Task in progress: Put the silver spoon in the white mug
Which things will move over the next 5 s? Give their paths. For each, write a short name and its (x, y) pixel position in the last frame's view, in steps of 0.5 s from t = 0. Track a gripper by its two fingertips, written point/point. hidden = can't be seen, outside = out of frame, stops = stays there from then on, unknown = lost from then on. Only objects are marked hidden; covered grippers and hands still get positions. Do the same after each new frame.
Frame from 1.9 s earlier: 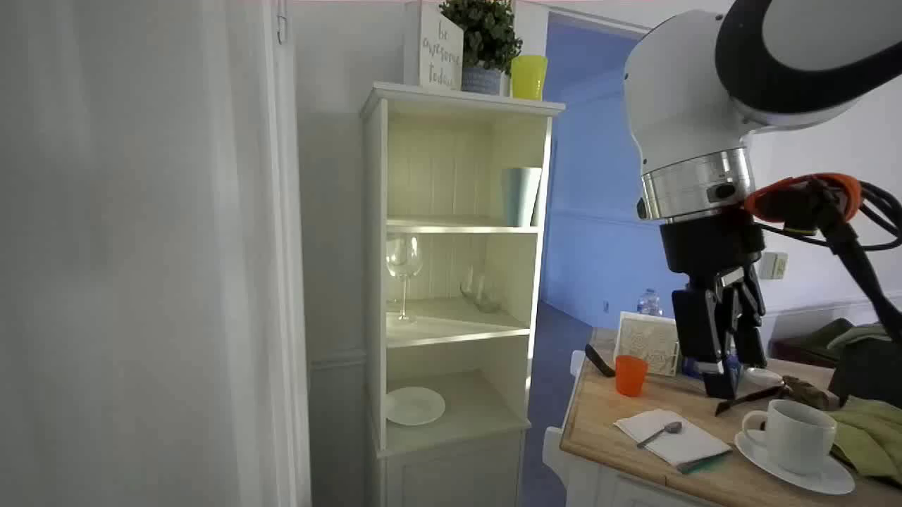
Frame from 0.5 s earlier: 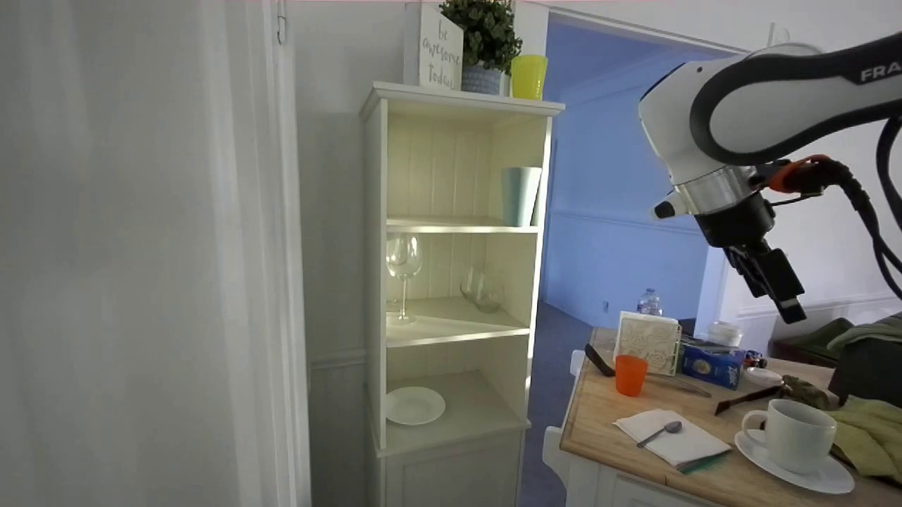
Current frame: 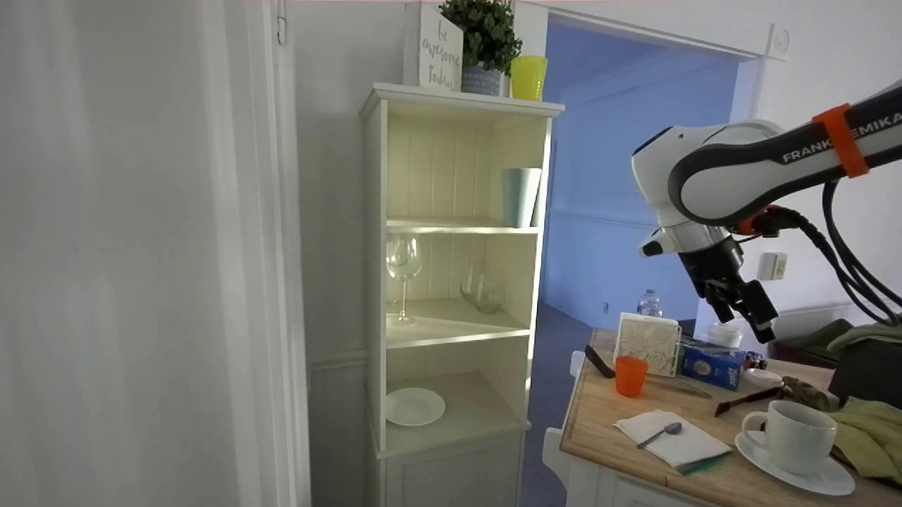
gripper: (728, 317)/(764, 336) (726, 318)/(761, 337) (694, 318)/(728, 338) (672, 348)/(700, 369) (651, 392)/(678, 414) (648, 402)/(676, 423) (642, 404)/(670, 426) (639, 417)/(669, 441) stops

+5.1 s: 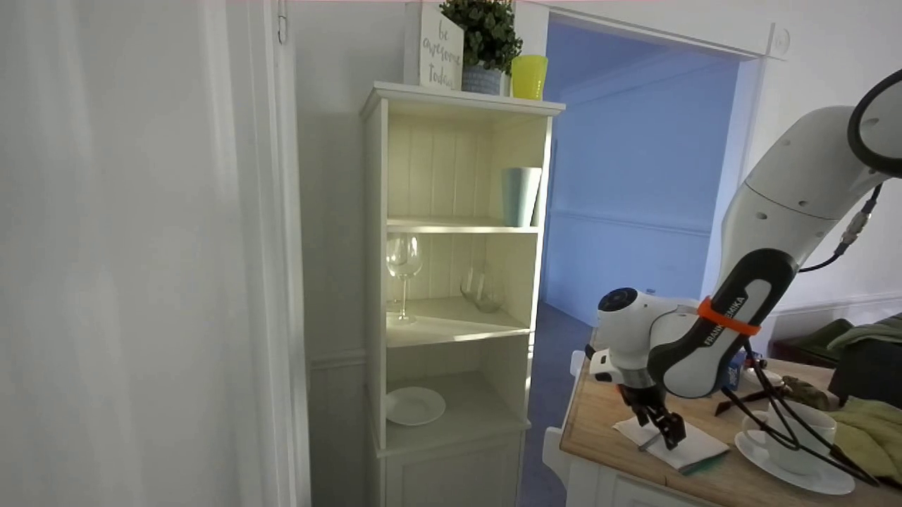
silver spoon: (661, 434) (661, 434) (660, 434) (658, 435) (660, 426) (663, 415) (665, 410) (665, 416) (661, 426) (657, 431) (657, 432)
gripper: (643, 423)/(669, 444) (647, 425)/(669, 443) (653, 430)/(666, 440) (656, 434)/(662, 439) (658, 432)/(659, 433) (663, 416)/(664, 417) (665, 412)/(666, 413) (666, 418)/(667, 418) (661, 431)/(662, 432) (654, 429)/(661, 433) (641, 424)/(667, 439)

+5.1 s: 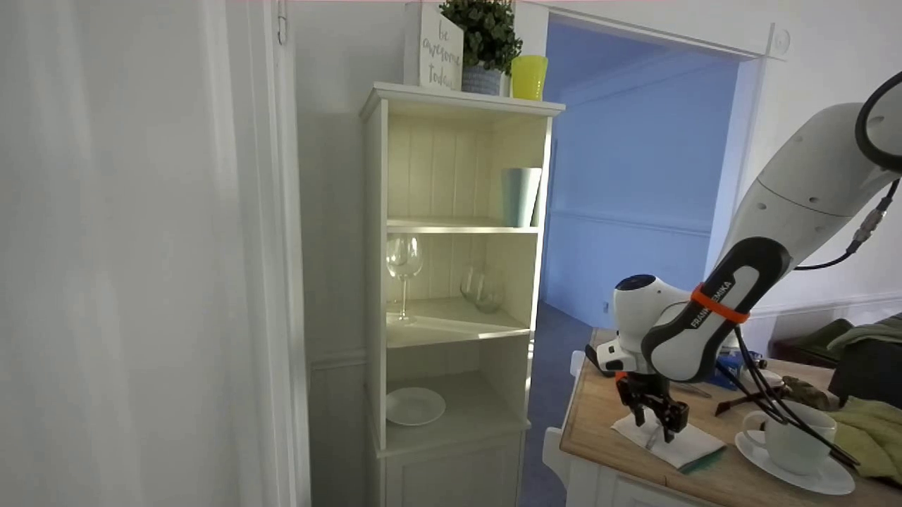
silver spoon: (657, 432) (657, 432) (657, 432) (657, 432) (657, 432) (660, 432) (659, 430) (656, 424) (648, 408) (643, 384) (664, 353)
gripper: (640, 423)/(667, 437) (648, 426)/(663, 434) (651, 427)/(664, 434) (655, 426)/(666, 432) (655, 425)/(669, 432) (654, 426)/(667, 433) (657, 428)/(658, 428) (657, 423)/(658, 423) (648, 407)/(649, 407) (628, 388)/(629, 388) (667, 356)/(668, 356)

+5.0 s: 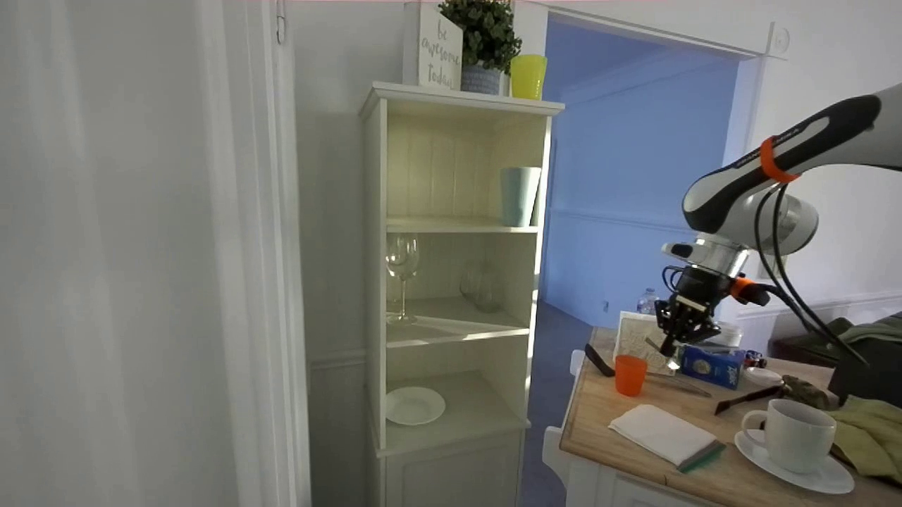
silver spoon: (664, 353) (733, 379) (785, 394) (787, 392) (789, 390) (791, 391) (792, 397) (793, 403) (792, 407) (791, 410) (795, 415)
gripper: (667, 356)/(668, 356) (735, 378)/(736, 378) (784, 390)/(786, 390) (797, 379)/(798, 380) (801, 374)/(802, 374) (788, 386)/(790, 387) (798, 398)/(800, 398) (799, 405)/(800, 406) (796, 411)/(797, 411) (791, 415)/(793, 415) (798, 422)/(799, 422)

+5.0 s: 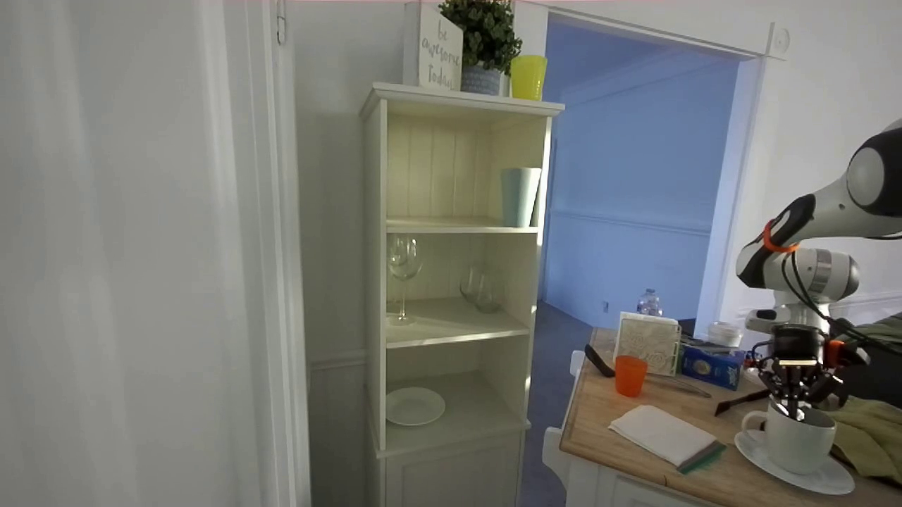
gripper: (798, 422)/(799, 422) (803, 424)/(805, 424) (796, 419)/(797, 419) (789, 418)/(790, 419) (785, 422)/(787, 422) (793, 424)/(794, 425) (780, 421)/(807, 424) (778, 416)/(810, 421) (785, 416)/(808, 420) (794, 405)/(822, 412) (800, 375)/(865, 387)

